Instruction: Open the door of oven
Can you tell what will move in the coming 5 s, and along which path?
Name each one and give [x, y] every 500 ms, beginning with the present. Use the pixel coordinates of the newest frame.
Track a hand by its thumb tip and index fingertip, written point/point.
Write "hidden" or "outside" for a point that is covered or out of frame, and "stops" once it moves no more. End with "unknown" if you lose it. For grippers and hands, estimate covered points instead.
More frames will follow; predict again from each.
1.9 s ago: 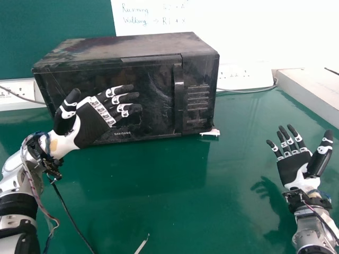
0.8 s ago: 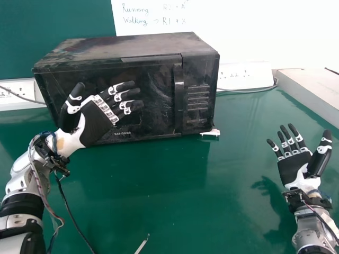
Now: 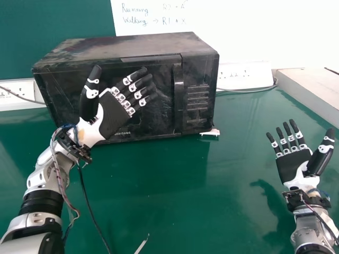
left robot hand: [98, 66]/[146, 69] [117, 70]/[151, 77] [136, 73]/[156, 84] [144, 74]/[159, 88] [145, 74]/[160, 89] [146, 74]/[161, 90] [150, 74]/[165, 90] [156, 74]/[172, 90] [162, 74]/[176, 91] [169, 74]/[178, 91] [175, 76]/[181, 93]
right robot hand: [331, 129]/[291, 120] [329, 129]/[291, 120] [327, 128]/[290, 119] [325, 128]/[290, 119] [323, 127]/[289, 119] [321, 127]/[288, 119] [320, 127]/[287, 120] [318, 127]/[286, 121] [319, 126]/[285, 122] [322, 126]/[286, 123] [323, 126]/[286, 124]

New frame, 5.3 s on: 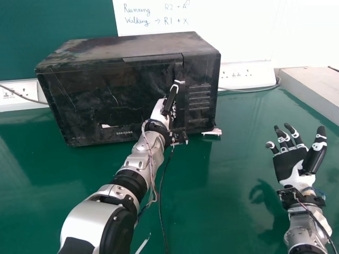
black microwave oven door: [116, 101] [118, 100] [121, 100] [123, 100] [125, 100] [128, 100] [132, 101] [138, 103] [141, 105] [143, 106] [143, 108]
left robot hand: [178, 79]/[183, 95] [184, 80]/[185, 97] [190, 80]/[188, 98] [195, 80]/[190, 100] [193, 81]/[193, 100] [191, 81]/[196, 101] [193, 84]/[203, 104] [200, 88]/[210, 110] [200, 91]/[209, 115] [199, 95]/[209, 119] [194, 101]/[204, 128]
right robot hand: [322, 126]/[286, 124] [321, 126]/[287, 128] [321, 126]/[288, 132] [321, 126]/[289, 136] [319, 126]/[290, 140] [317, 125]/[291, 144] [316, 125]/[289, 144] [312, 124]/[286, 143] [312, 123]/[286, 142] [311, 121]/[285, 141] [308, 121]/[282, 141]

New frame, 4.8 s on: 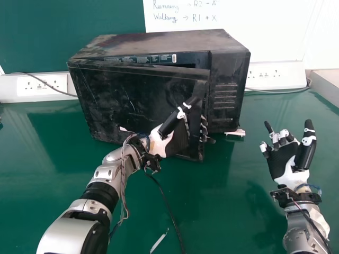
black microwave oven door: [143, 107] [143, 110] [141, 115] [137, 119] [130, 122] [124, 125] [117, 127] [110, 129] [103, 134] [90, 140] [71, 147]
left robot hand: [197, 97]/[207, 123] [187, 110]/[198, 136] [174, 123]/[184, 151] [160, 131]/[171, 160] [142, 138]/[158, 167] [124, 145]/[145, 174] [107, 153]/[133, 180] [99, 159]/[124, 185] [83, 165]/[102, 192] [58, 174]/[69, 204] [28, 179]/[30, 212]
right robot hand: [308, 120]/[283, 141] [308, 121]/[281, 140] [307, 121]/[280, 139] [304, 122]/[280, 139] [301, 123]/[278, 134] [297, 124]/[275, 128] [295, 125]/[273, 124] [295, 125]/[273, 124] [295, 125]/[273, 124] [305, 124]/[275, 128] [318, 122]/[277, 131]

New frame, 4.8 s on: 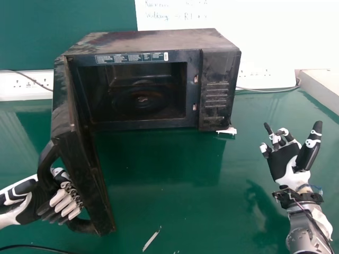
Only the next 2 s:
black microwave oven door: [78, 145] [61, 150] [44, 143] [34, 141] [32, 146]
left robot hand: [39, 178]/[40, 211] [12, 181]/[14, 214] outside outside outside
right robot hand: [319, 122]/[277, 132] [317, 121]/[278, 130] [318, 123]/[279, 133] [319, 126]/[282, 133] [321, 128]/[288, 127]

